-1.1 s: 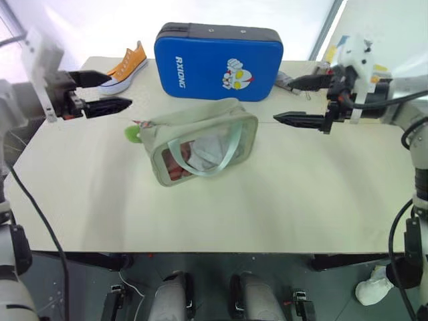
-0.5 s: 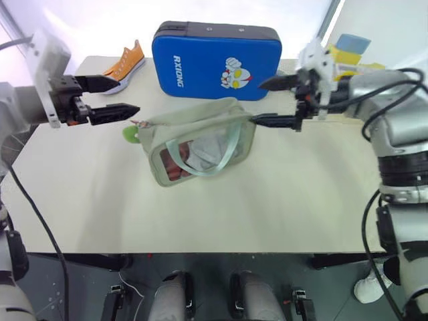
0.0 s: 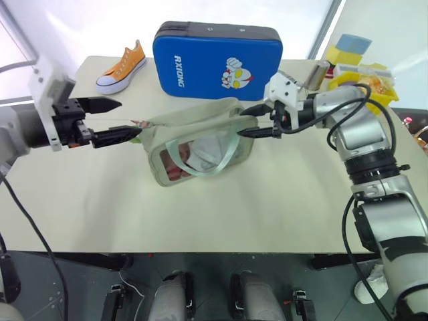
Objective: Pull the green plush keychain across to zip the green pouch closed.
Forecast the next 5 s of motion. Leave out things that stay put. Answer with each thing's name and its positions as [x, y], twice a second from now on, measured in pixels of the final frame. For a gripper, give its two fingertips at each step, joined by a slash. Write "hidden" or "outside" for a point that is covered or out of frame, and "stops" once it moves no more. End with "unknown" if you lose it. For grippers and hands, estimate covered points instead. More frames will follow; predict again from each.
green pouch with clear window: [199, 142] [203, 150] [199, 151] stops
green plush keychain: [134, 133] [141, 126] [140, 124] [140, 124] [139, 124] [139, 124] [138, 119] [140, 106] [173, 118] [185, 121] [184, 120]
left gripper: [122, 104]/[142, 130] [86, 103]/[114, 120] [118, 116]/[131, 126] [134, 120]/[135, 123] [123, 109]/[130, 119] [124, 113]/[134, 130] [134, 117]/[135, 122] [125, 98]/[127, 106] [156, 99]/[161, 123] [139, 104]/[146, 133] [142, 136]/[149, 155]
right gripper: [239, 114]/[237, 133] [250, 138]/[244, 148] [246, 140]/[240, 149] [245, 138]/[238, 147] [244, 138]/[237, 147] [244, 138]/[237, 147] [244, 139]/[237, 147] [244, 137]/[238, 146] [242, 136]/[236, 144] [241, 134]/[235, 142] [240, 131]/[234, 140]

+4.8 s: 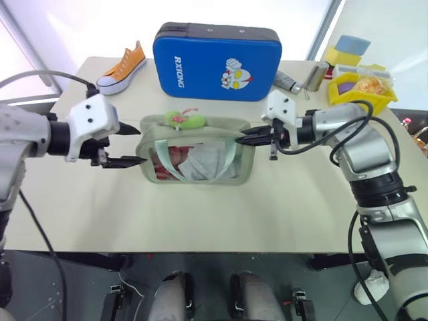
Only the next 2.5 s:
green pouch with clear window: [196, 150] [196, 150] [199, 148] [202, 147] stops
green plush keychain: [185, 120] [184, 120] [188, 119] [191, 118] [209, 106] [279, 107]
left gripper: [142, 133]/[148, 160] [142, 140]/[150, 147] [145, 138]/[153, 145] [147, 136]/[155, 143] stops
right gripper: [240, 132]/[234, 140] [239, 131]/[233, 140] [215, 119]/[210, 136] [194, 109]/[191, 130] [217, 102]/[213, 112] [290, 104]/[284, 112]

